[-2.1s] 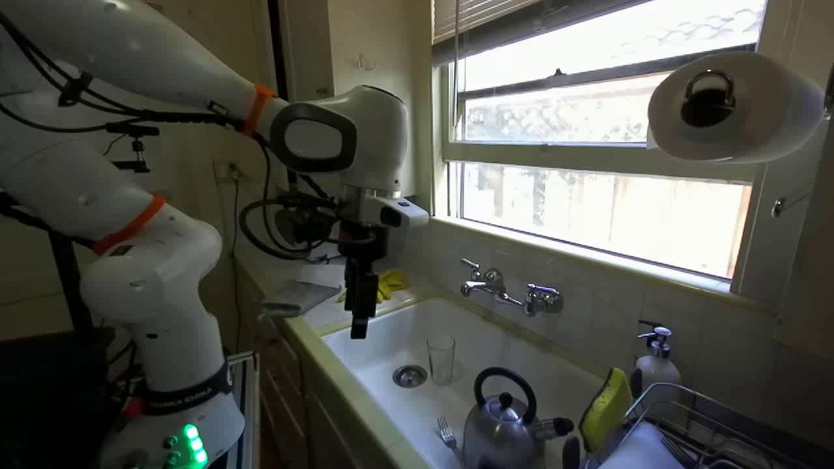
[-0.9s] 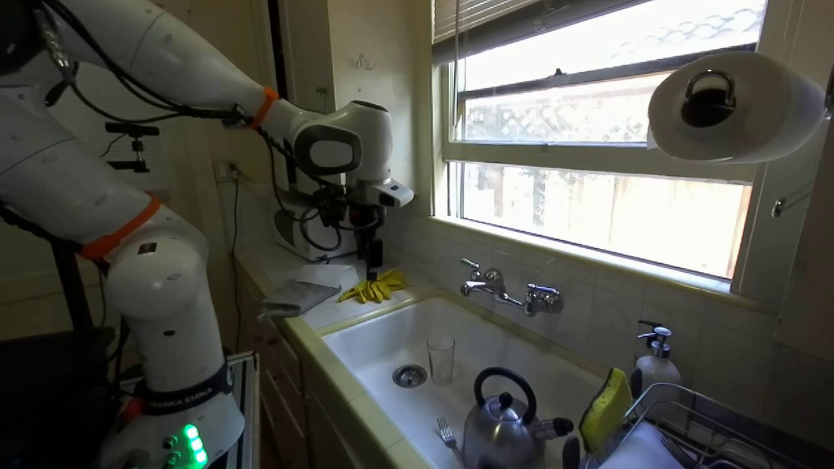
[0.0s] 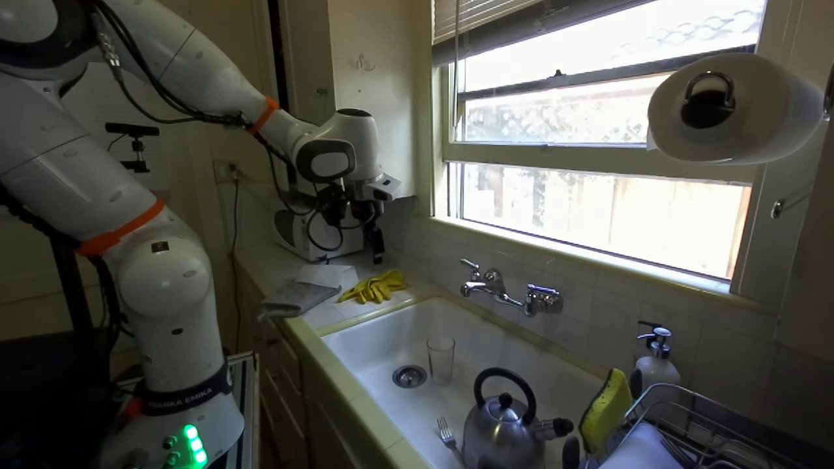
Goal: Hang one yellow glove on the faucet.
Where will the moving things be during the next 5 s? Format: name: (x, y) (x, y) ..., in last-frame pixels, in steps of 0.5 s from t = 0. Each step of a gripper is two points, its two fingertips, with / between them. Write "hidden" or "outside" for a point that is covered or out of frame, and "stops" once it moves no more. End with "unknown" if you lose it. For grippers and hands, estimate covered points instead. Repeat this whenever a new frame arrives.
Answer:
gripper: (378, 263)/(369, 245) (373, 262)/(370, 245) (381, 264)/(379, 248) (387, 262)/(392, 244) (387, 270)/(396, 255) (382, 276)/(391, 262) (373, 268)/(385, 256) (383, 271)/(395, 259) (393, 273)/(405, 260) stops

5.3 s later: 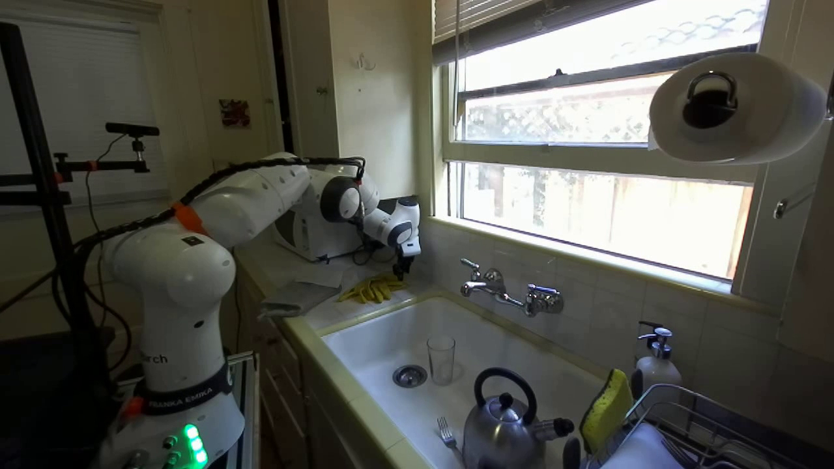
yellow rubber glove: (373, 285) (373, 285) (373, 282) (375, 276) (381, 270) (402, 253) (401, 241) (421, 239) (434, 258) stops
gripper: (401, 279)/(407, 271) (404, 277)/(404, 277) (395, 266)/(395, 265) (389, 250)/(389, 250) (385, 230)/(385, 229) (405, 212)/(405, 212) (411, 195)/(411, 195) (426, 195)/(426, 194) (442, 215)/(442, 215) stops

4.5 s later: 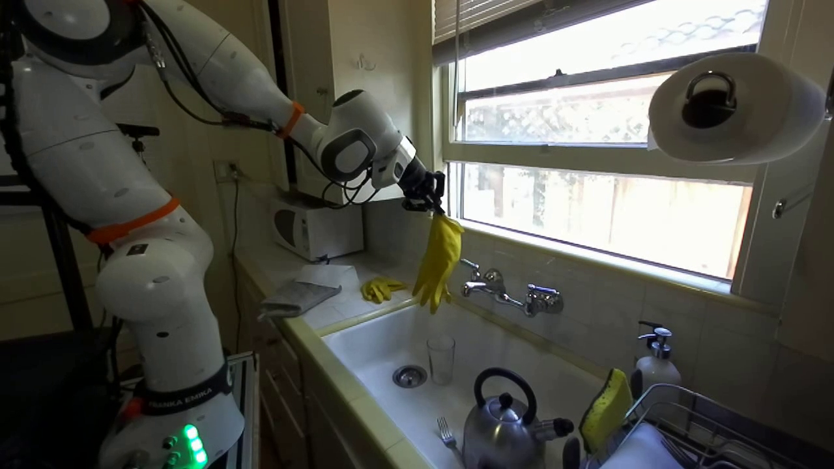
yellow rubber glove: (439, 261) (439, 256) (447, 258) (474, 258) (485, 264) (496, 270) (497, 274) (490, 276) (483, 278) (497, 277) (499, 288)
gripper: (442, 214)/(442, 213) (447, 213)/(447, 212) (454, 214)/(454, 214) (484, 222)/(484, 222) (489, 231)/(489, 231) (517, 241)/(518, 241) (502, 253)/(503, 253) (494, 247)/(495, 247) (499, 241)/(500, 241) (522, 247)/(522, 246) (524, 261)/(525, 261)

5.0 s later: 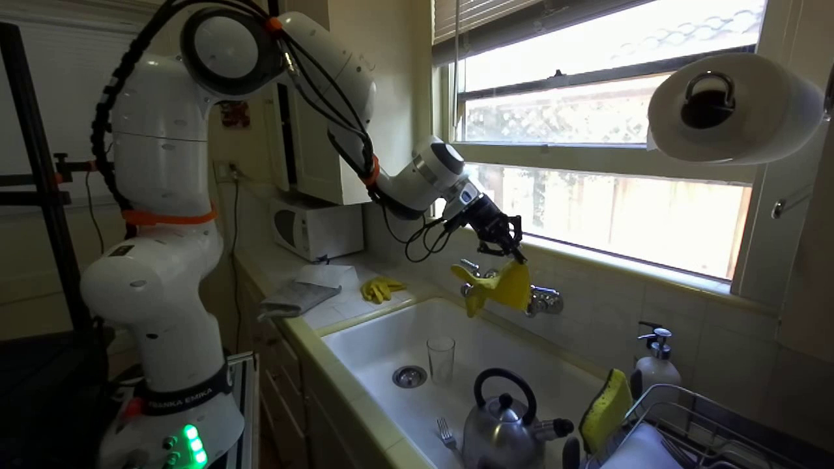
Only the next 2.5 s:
yellow rubber glove: (499, 288) (486, 299) (489, 302) (482, 305) stops
gripper: (524, 261)/(525, 261) (516, 279)/(516, 279) (522, 283)/(528, 278) (511, 282)/(533, 264) (474, 263)/(505, 247) (470, 230)/(507, 219)

